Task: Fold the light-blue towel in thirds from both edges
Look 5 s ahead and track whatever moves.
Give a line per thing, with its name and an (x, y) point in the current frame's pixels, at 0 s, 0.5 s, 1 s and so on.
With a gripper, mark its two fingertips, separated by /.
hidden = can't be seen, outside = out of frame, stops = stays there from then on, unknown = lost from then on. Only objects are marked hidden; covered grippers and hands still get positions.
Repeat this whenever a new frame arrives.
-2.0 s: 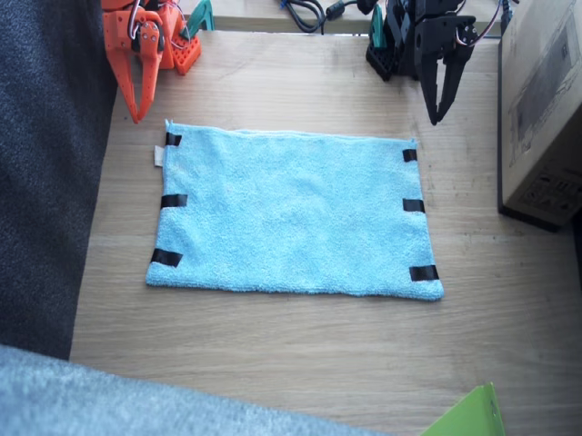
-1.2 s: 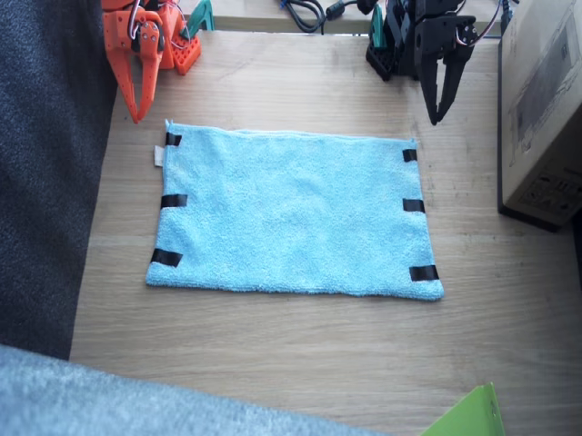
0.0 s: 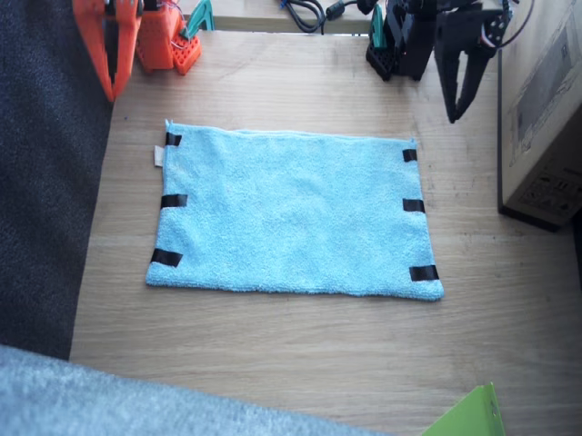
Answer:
left gripper: (111, 101)/(115, 97) (156, 168)/(179, 163) (158, 173)/(180, 168) (161, 178)/(181, 173) (164, 179)/(183, 173) (164, 179)/(183, 173) (164, 179)/(183, 173) (164, 179)/(183, 173) (169, 177)/(180, 174) (170, 173)/(180, 171) (177, 164)/(186, 160)
right gripper: (451, 123)/(456, 120) (446, 137)/(467, 137) (446, 134)/(467, 134) (446, 130)/(467, 130) (423, 134)/(445, 138) (413, 161)/(436, 166) (408, 181)/(431, 186) (406, 183)/(420, 185) (406, 182)/(415, 181) stops

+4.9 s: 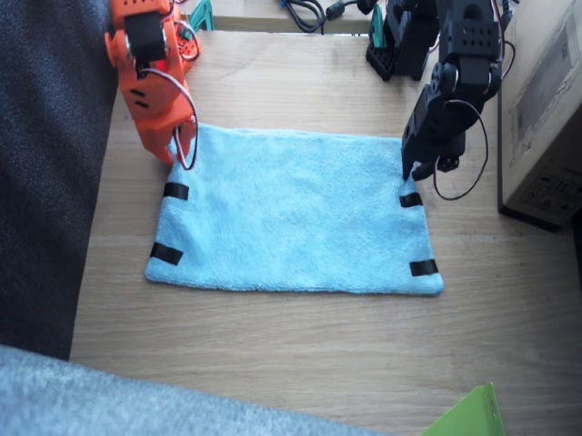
light-blue towel: (292, 213) (296, 213) (310, 213) (324, 213) (329, 213) (325, 212) (322, 212) (315, 212) (303, 211) (296, 210) (294, 210)
left gripper: (172, 165)/(182, 162) (195, 158)/(204, 153) (230, 160)/(236, 151) (261, 166)/(267, 156) (281, 163)/(295, 140) (248, 169)/(266, 147) (215, 175)/(238, 154) (192, 172)/(217, 153) (181, 166)/(206, 149) (176, 158)/(201, 144) (170, 152)/(193, 141)
right gripper: (406, 180)/(415, 179) (406, 179)/(415, 177) (406, 179)/(415, 177) (406, 179)/(415, 177) (406, 179)/(415, 177) (394, 167)/(403, 167) (382, 155)/(391, 157) (362, 147)/(370, 150) (330, 145)/(338, 150) (304, 150)/(314, 161) (325, 148)/(336, 158)

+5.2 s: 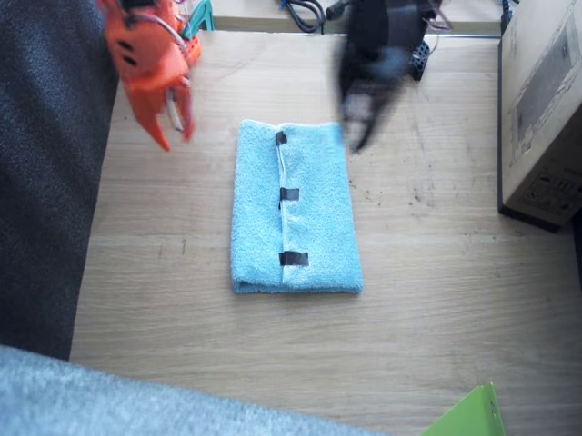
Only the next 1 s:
left gripper: (167, 151)/(188, 141) (113, 130)/(117, 127) (105, 113)/(109, 110)
right gripper: (344, 144)/(356, 153) (473, 132)/(477, 129) (447, 130)/(452, 127)

